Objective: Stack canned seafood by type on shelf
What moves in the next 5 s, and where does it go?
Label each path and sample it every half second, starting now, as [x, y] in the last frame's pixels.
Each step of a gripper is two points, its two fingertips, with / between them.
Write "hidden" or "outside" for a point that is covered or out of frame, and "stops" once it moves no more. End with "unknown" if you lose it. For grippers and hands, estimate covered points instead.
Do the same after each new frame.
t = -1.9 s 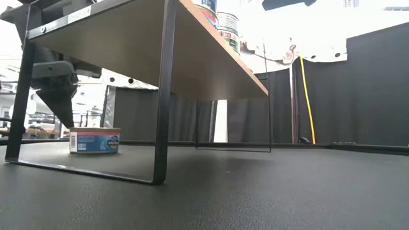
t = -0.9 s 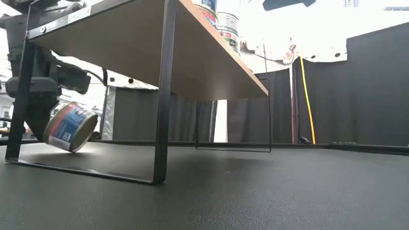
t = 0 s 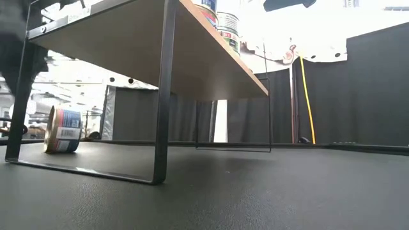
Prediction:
blue and red labeled seafood can: [63, 130] [63, 130] [63, 130] [63, 130] [63, 130] [63, 130] [66, 114] [71, 88] [75, 62] hidden hidden
left gripper: [18, 102]/[26, 101] [39, 78]/[58, 80] [44, 81]/[81, 83] [42, 93]/[84, 95] [47, 102]/[90, 103] [45, 111]/[88, 111] [47, 101]/[87, 102] [55, 79]/[92, 80] [64, 57]/[97, 57] outside outside

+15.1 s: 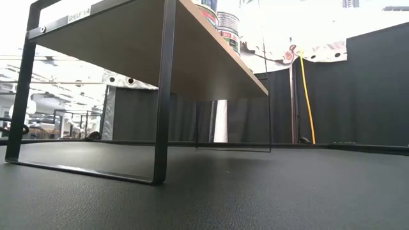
left gripper: outside outside outside outside outside outside [127, 20]/[130, 21] [123, 33]/[126, 35] [119, 38]/[122, 39] [117, 41]/[119, 42] [113, 42]/[116, 43]
right gripper: outside outside outside outside outside outside [330, 29]/[329, 31] [326, 47]/[325, 50] [325, 55]/[324, 58] [327, 53]/[326, 56] [333, 45]/[331, 48]

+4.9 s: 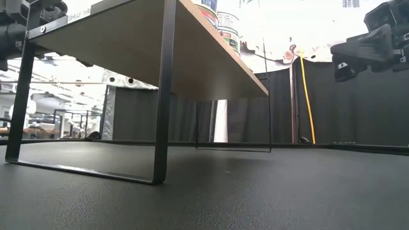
left gripper: [114, 42]/[116, 43] [110, 41]/[113, 42] [107, 40]/[110, 41] [107, 40]/[110, 42] [107, 40]/[110, 42] [107, 43]/[110, 44] [107, 50]/[110, 52] stops
right gripper: [332, 49]/[330, 51] [337, 33]/[335, 36] [337, 29]/[336, 31] [333, 48]/[332, 51] [329, 52]/[328, 55] stops

